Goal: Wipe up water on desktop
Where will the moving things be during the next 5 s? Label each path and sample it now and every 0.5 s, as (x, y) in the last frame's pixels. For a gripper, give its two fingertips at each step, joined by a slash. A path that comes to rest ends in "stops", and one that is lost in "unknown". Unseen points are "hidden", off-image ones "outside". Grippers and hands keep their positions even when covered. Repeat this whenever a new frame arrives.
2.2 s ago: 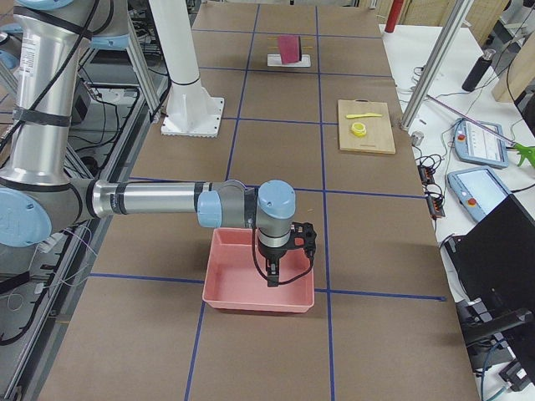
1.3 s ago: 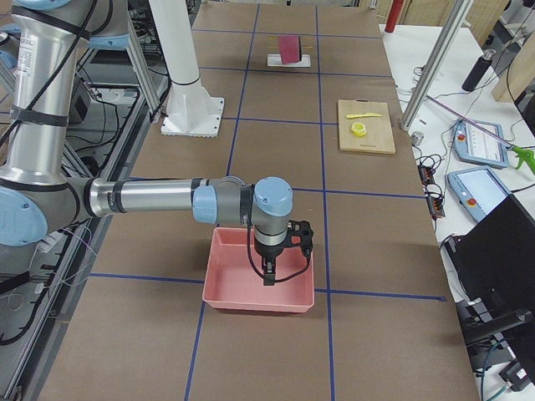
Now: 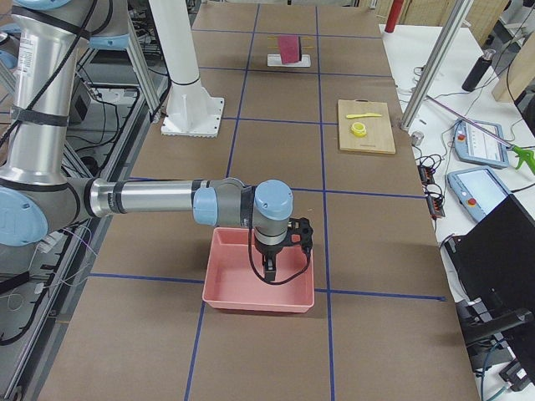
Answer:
pink cloth: (289, 49) (289, 49) (289, 49) (289, 49) (289, 49) (289, 49) (289, 49) (289, 49) (290, 51) (293, 62) (296, 73)
robot's left gripper: (290, 2)/(287, 7) (292, 0)/(288, 5) (294, 9)/(292, 13) (290, 20)/(291, 24) (289, 26)/(291, 31) (290, 32)/(291, 36) (290, 36)/(291, 39) (290, 38)/(290, 39) (290, 36)/(290, 36) (297, 32)/(297, 32) (299, 51)/(299, 51)
robot's right gripper: (266, 247)/(268, 275) (268, 242)/(270, 271) (270, 235)/(273, 264) (271, 231)/(277, 259) (268, 233)/(274, 261) (268, 236)/(274, 264) (269, 236)/(274, 264) (269, 236)/(274, 264) (269, 234)/(275, 262) (274, 213)/(282, 240) (274, 184)/(286, 209)

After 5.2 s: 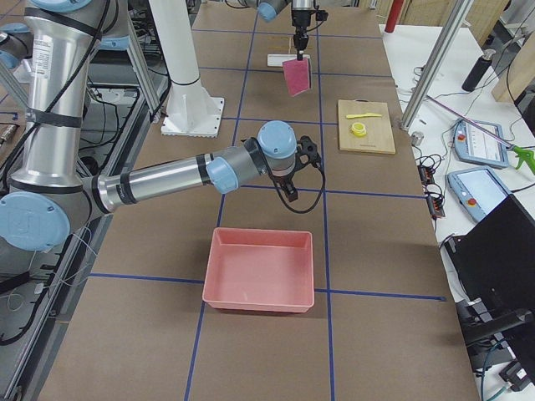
pink cloth: (297, 76) (299, 92) (301, 107) (302, 119) (301, 119) (300, 118) (299, 117) (298, 121) (296, 126) (289, 129) (271, 128)
robot's left gripper: (298, 62)/(299, 62) (302, 87)/(302, 87) (307, 100)/(307, 101) (303, 106)/(303, 106) (302, 105)/(303, 105) (302, 103)/(302, 103) (301, 102)/(302, 102) (301, 101)/(301, 101) (292, 89)/(305, 88) (290, 71)/(305, 68) (298, 53)/(309, 52)
robot's right gripper: (277, 171)/(289, 195) (282, 133)/(294, 155) (282, 110)/(293, 130) (280, 104)/(292, 122) (279, 106)/(291, 123) (282, 109)/(294, 124) (284, 112)/(291, 122) (287, 119)/(287, 119) (286, 119)/(287, 120) (279, 125)/(279, 126) (261, 119)/(261, 119)

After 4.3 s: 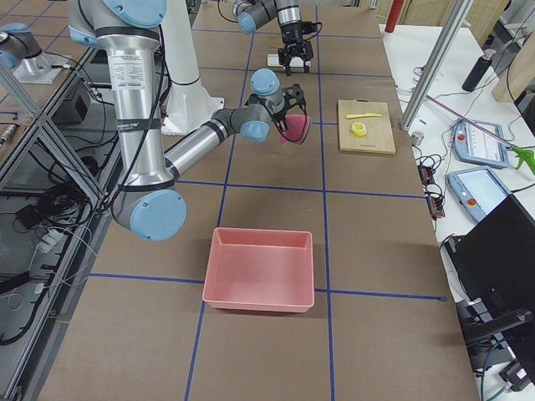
pink cloth: (295, 129) (277, 128) (260, 128) (260, 143) (261, 161) (261, 164) (261, 155) (262, 146) (264, 141) (267, 137) (270, 132)
robot's left gripper: (290, 77)/(306, 74) (294, 59)/(305, 57) (304, 44)/(313, 44) (303, 35)/(310, 39) (302, 16)/(304, 23) (299, 10)/(297, 17) stops
robot's right gripper: (283, 123)/(283, 125) (270, 121)/(271, 122) (248, 118)/(248, 119) (251, 139)/(251, 140) (253, 167)/(253, 167) (248, 146)/(248, 147) (248, 123)/(248, 124) (255, 139)/(255, 140) (251, 168)/(251, 169) (252, 150)/(252, 150) (263, 123)/(263, 124)

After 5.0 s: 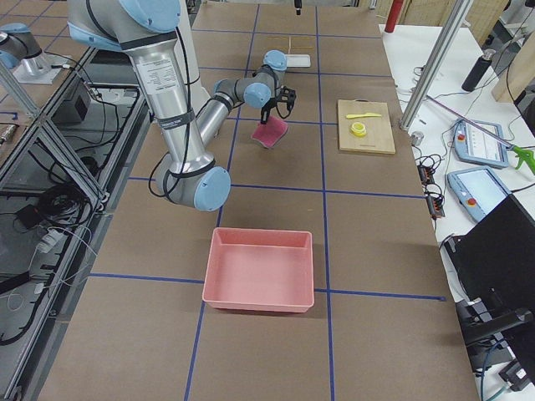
pink cloth: (270, 132) (275, 157) (275, 186) (266, 223) (256, 261) (252, 278) stops
robot's left gripper: (299, 11)/(297, 17) (299, 11)/(297, 17) (298, 11)/(297, 17) (298, 11)/(297, 17) (298, 11)/(297, 17) (298, 10)/(296, 16) (295, 7)/(292, 13) outside/(293, 5) outside/(292, 2) outside/(290, 3) outside/(287, 3)
robot's right gripper: (263, 123)/(263, 124) (269, 137)/(269, 138) (267, 182)/(267, 183) (251, 223)/(251, 224) (243, 243)/(243, 251) (250, 231)/(251, 259) (261, 242)/(263, 270) (263, 246)/(265, 275) stops

